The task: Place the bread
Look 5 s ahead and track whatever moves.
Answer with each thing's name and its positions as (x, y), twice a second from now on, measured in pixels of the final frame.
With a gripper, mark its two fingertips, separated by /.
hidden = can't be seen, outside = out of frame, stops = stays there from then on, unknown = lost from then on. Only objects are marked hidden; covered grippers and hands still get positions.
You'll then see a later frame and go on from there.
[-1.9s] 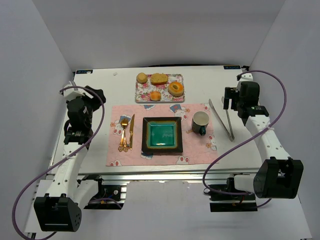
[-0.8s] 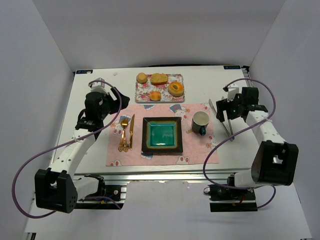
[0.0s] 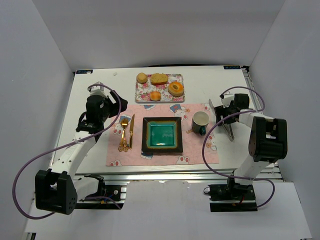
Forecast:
metal tongs: (223, 118) (225, 119) (220, 84) (199, 83) (195, 86) (193, 88) (192, 91) (192, 92) (192, 89) (183, 106) (184, 124)
bagel: (175, 89) (175, 89) (175, 89) (175, 89) (175, 89) (175, 89) (175, 89) (175, 89) (173, 84) (159, 105) (162, 127)
robot's left gripper: (114, 106)/(127, 101) (113, 106)/(125, 101) (113, 106)/(125, 100) (111, 104)/(124, 99) (110, 105)/(122, 99) (110, 107)/(122, 101) stops
robot's right gripper: (218, 122)/(230, 119) (224, 121)/(226, 120) (218, 88)/(222, 85) (198, 87)/(202, 83) (193, 89)/(197, 85) (192, 92)/(197, 88) (191, 94)/(196, 90) (192, 96)/(194, 95) (191, 92)/(193, 91) (183, 107)/(185, 105) (185, 129)/(186, 126)

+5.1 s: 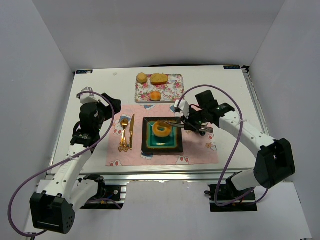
metal tongs: (185, 126) (185, 125) (182, 119) (177, 103) (172, 96) (173, 97) (176, 98) (176, 97) (178, 95) (176, 95) (175, 97)
robot's right gripper: (185, 128)/(186, 126) (185, 130)/(186, 124) (183, 126)/(185, 120) (174, 105)/(177, 100) (172, 100)/(174, 95) (173, 101)/(176, 95) (175, 101)/(178, 96) (175, 100)/(179, 95) (176, 98)/(182, 95) (173, 99)/(178, 97) (173, 100)/(179, 100)

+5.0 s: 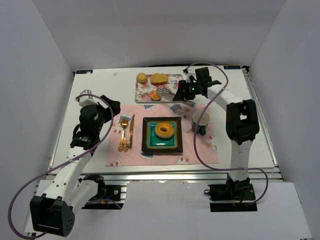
metal tongs: (175, 97) (174, 100) (174, 101) (177, 97) (178, 122) (182, 133) (184, 136) (181, 124) (206, 117) (228, 116) (228, 119)
round orange bun: (156, 95) (155, 95) (155, 95) (154, 90) (148, 121) (154, 137) (157, 141) stops
robot's left gripper: (107, 109)/(118, 102) (107, 109)/(118, 102) (107, 109)/(118, 102) (107, 108)/(119, 101) (106, 107)/(118, 100) (106, 109)/(118, 102) (106, 109)/(117, 103) (106, 110)/(118, 103) (117, 106)/(117, 106) (129, 117)/(139, 115) (131, 118)/(142, 116)
robot's right gripper: (173, 100)/(179, 100) (172, 102)/(177, 103) (173, 104)/(174, 104) (176, 99)/(176, 99) (176, 125)/(177, 125) (184, 141)/(184, 140) (183, 141)/(185, 135) (180, 130)/(182, 123) (211, 94)/(211, 94) (227, 120)/(230, 120) (224, 120)/(238, 118)

